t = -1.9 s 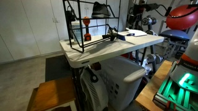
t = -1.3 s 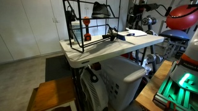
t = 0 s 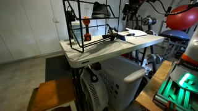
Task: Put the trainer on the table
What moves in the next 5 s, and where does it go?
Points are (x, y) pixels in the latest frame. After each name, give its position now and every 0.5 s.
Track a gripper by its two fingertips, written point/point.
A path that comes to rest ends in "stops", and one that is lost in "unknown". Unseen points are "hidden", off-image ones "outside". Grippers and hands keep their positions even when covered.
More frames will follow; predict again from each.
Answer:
grey and black trainer: (101, 11) (101, 11) (101, 11) (101, 11) (101, 11) (101, 11) (101, 11) (101, 10) (103, 10) (108, 10) (121, 14)
gripper: (130, 20)/(124, 20) (127, 12)/(119, 7) (126, 11)/(118, 5) (118, 4)/outside (114, 10)/(106, 2) (111, 13)/(103, 6) (107, 12)/(102, 8) (105, 13)/(104, 12) (107, 13)/(106, 12) (112, 11)/(111, 11) (127, 14)/(126, 14)

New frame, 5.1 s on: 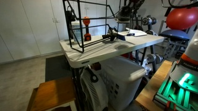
grey and black trainer: (123, 15) (140, 23) (151, 24) (150, 24) (149, 23) (144, 22) (135, 22) (134, 22) (129, 24) (125, 28) (122, 30)
gripper: (130, 15)/(128, 15) (146, 20)/(145, 20) (157, 21)/(156, 21) (156, 21)/(155, 21) (156, 20)/(155, 21) (149, 19)/(148, 19) (140, 20)/(139, 20) (140, 20)/(139, 20) (133, 22)/(133, 22) (129, 27)/(129, 27) (126, 29)/(125, 29)

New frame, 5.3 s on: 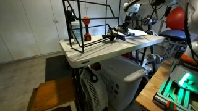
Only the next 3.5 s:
gripper: (125, 30)/(124, 30) (124, 30)/(123, 31) (125, 29)/(123, 29) (129, 22)/(125, 22) (131, 16)/(126, 16) (135, 16)/(130, 17) (135, 19)/(130, 19) (131, 24)/(125, 25)

